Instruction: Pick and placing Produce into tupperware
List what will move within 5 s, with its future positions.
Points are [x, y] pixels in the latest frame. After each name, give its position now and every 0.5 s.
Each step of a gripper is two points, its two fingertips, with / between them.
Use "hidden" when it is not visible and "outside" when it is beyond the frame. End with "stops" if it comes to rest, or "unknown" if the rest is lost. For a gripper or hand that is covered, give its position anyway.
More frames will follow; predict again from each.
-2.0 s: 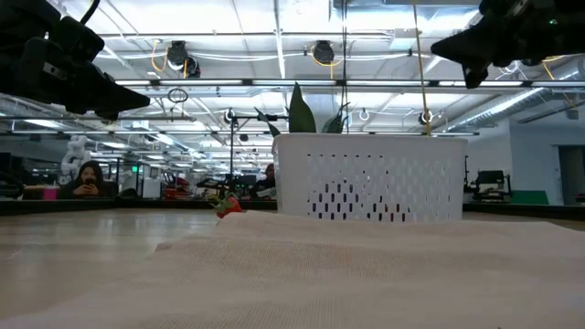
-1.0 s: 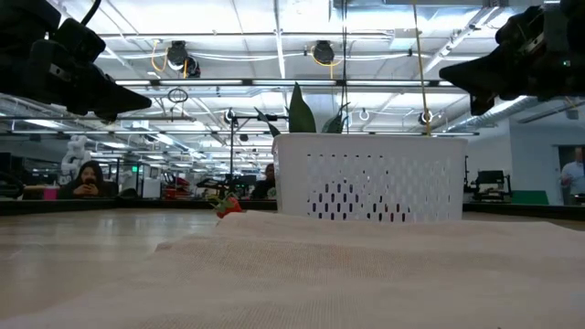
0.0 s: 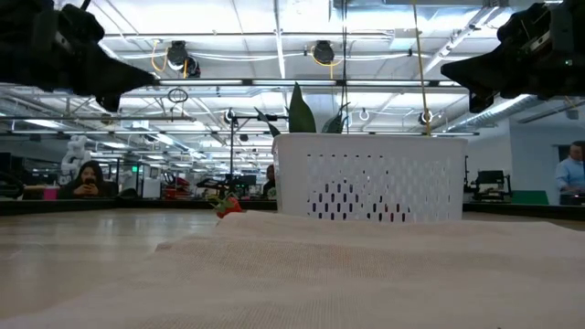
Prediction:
robot's left gripper: [154, 79]/[154, 78] [186, 61]/[186, 60] [224, 83]/[224, 82] [227, 82]/[227, 82] [222, 108]/[222, 108] [219, 136]/[226, 129] [217, 163]/[226, 160] [221, 194]/[231, 193] [231, 201]/[243, 201] [234, 200]/[244, 200] [236, 199]/[247, 199]

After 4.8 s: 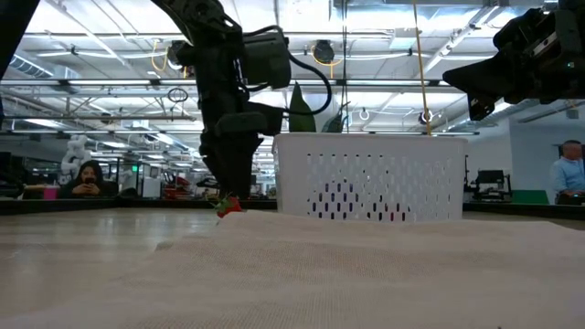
red strawberry: [229, 207] [229, 207] [229, 207] [229, 207] [229, 207] [219, 196] [212, 160] [216, 120] [241, 111] [272, 115] [300, 116]
robot's left gripper: [235, 199]/[247, 199] [239, 201]/[250, 201] [236, 210]/[246, 211] [235, 219]/[243, 223] [234, 220]/[239, 224] [227, 211]/[228, 212] [221, 156]/[223, 155] [221, 130]/[222, 128] [256, 112]/[259, 107] [278, 119]/[280, 113] [309, 128]/[312, 122]

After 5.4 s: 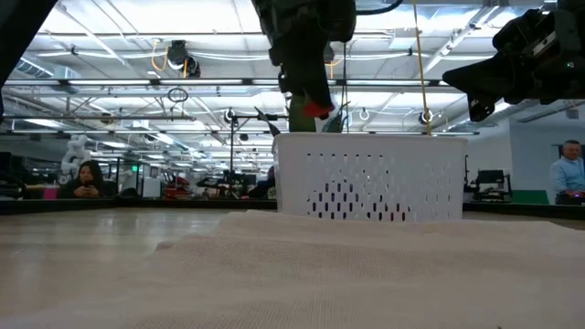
robot's left gripper: [324, 116]/[326, 109] [343, 159]/[346, 155] [345, 180]/[348, 176] [349, 177]/[348, 173] [368, 169]/[369, 164] [384, 168]/[387, 164] [379, 182]/[383, 182] [375, 184]/[379, 184] [376, 185]/[379, 185] [371, 187]/[375, 187] [366, 198]/[369, 200]

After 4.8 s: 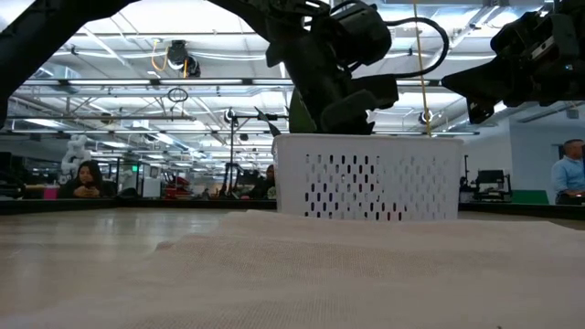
white perforated basket: [367, 178] [365, 179] [357, 179] [354, 179] [352, 179] stops
robot's left gripper: [370, 187]/[374, 188] [367, 200]/[370, 201] [367, 200]/[372, 202] [369, 129]/[373, 125] [342, 129]/[342, 129] [343, 127]/[343, 127] [349, 107]/[349, 107] [316, 160]/[316, 160] [297, 166]/[297, 167] [295, 168]/[295, 168] [318, 81]/[318, 81]

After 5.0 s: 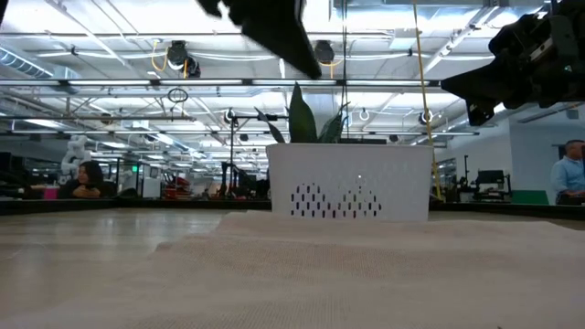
robot's left gripper: [318, 81]/[318, 81] [263, 21]/[263, 21] [229, 58]/[229, 58] [210, 63]/[210, 63] [182, 70]/[182, 69] [170, 81]/[170, 81] [170, 94]/[170, 94] [170, 95]/[170, 94] [171, 95]/[171, 95] [171, 97]/[170, 96] [169, 107]/[169, 106]
robot's right gripper: [446, 110]/[446, 110] [447, 116]/[447, 116] [447, 114]/[447, 114] [448, 112]/[448, 112] [448, 104]/[448, 104] [447, 99]/[447, 99] [451, 100]/[451, 100] [450, 98]/[450, 98] [453, 86]/[453, 86] stops

